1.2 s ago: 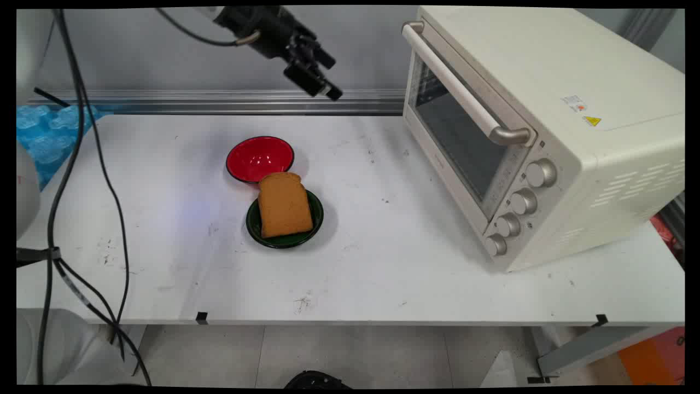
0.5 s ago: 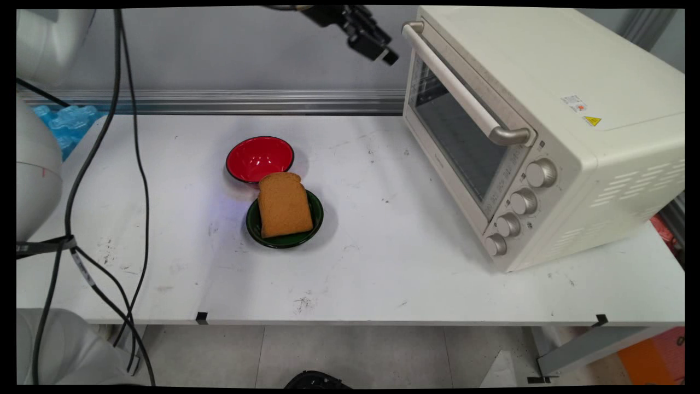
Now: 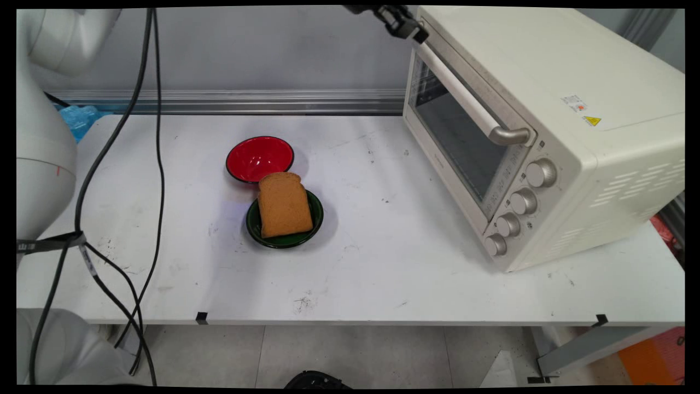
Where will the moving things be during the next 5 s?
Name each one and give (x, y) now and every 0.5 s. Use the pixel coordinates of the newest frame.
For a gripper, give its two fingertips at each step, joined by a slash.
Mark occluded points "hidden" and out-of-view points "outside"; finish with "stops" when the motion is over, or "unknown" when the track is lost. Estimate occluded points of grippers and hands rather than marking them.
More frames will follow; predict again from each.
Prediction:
toaster oven glass door with handle: (463, 119) (463, 119) (463, 119) (462, 119) (461, 120) (456, 122) (446, 126) (434, 132) (422, 138) (414, 144) (407, 151)
black robot gripper: (424, 38)/(419, 26) (447, 37)/(441, 27) (457, 47)/(452, 37) (456, 57)/(451, 47) (453, 66)/(449, 57) (445, 72)/(441, 62) (428, 85)/(423, 76) (410, 101)/(406, 90) (392, 116)/(389, 105) (381, 128)/(378, 117) (371, 140)/(367, 129)

